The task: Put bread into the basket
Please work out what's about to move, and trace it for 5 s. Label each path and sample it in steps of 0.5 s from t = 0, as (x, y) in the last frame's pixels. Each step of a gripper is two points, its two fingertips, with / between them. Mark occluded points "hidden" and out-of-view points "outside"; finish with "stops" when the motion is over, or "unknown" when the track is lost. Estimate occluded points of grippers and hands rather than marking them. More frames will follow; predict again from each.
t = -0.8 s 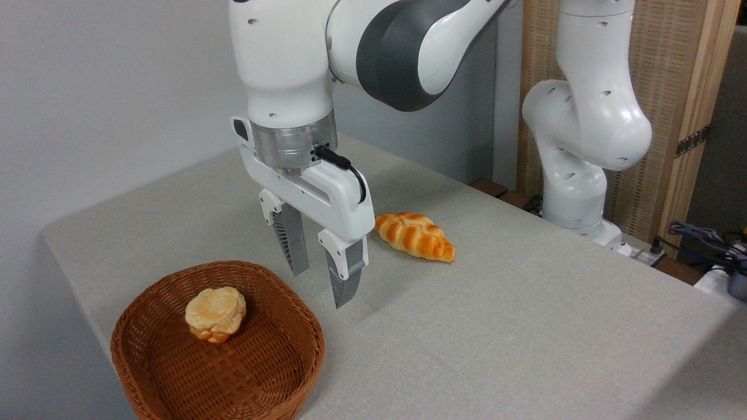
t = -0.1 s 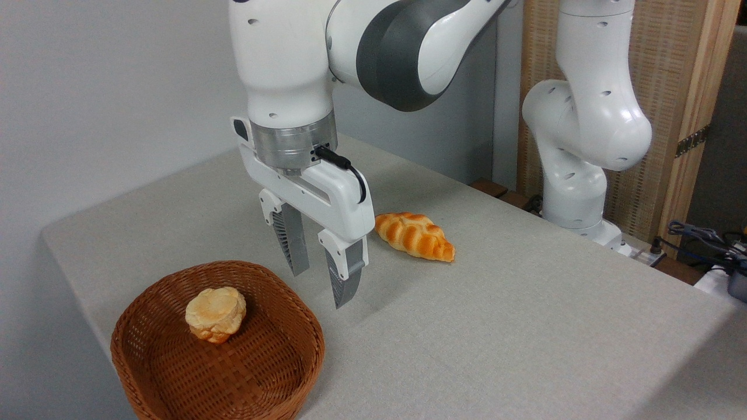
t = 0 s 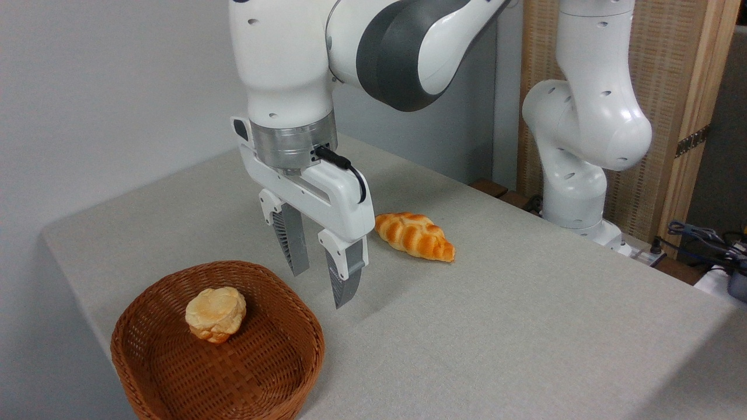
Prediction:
golden croissant: (414, 237) (414, 237) (414, 237) (414, 237) (414, 237) (414, 237) (414, 237) (414, 237) (414, 238) (389, 233) (306, 257)
robot gripper: (342, 304)/(299, 273) (343, 304)/(300, 273) (362, 294)/(326, 260) (372, 272)/(358, 239) (382, 250)/(390, 217) (393, 239)/(415, 208) (400, 243)/(423, 214) (402, 244)/(425, 216) (406, 238)/(421, 221) (383, 230)/(395, 218) (306, 255)/(315, 244)

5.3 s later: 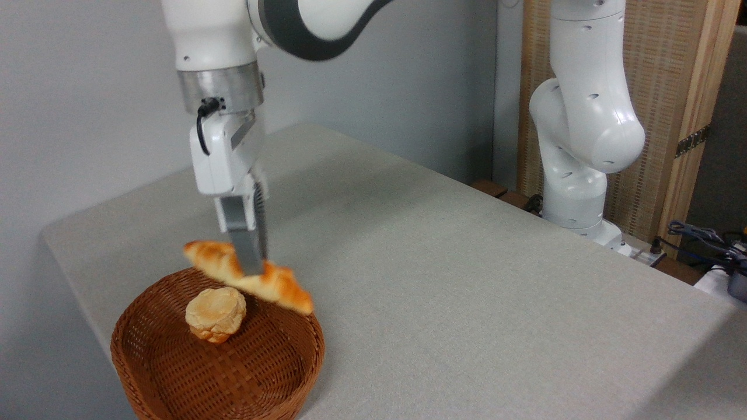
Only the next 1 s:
golden croissant: (249, 275) (211, 304) (230, 363)
robot gripper: (252, 274)/(260, 264) (225, 308)/(228, 295) (261, 335)/(233, 306)

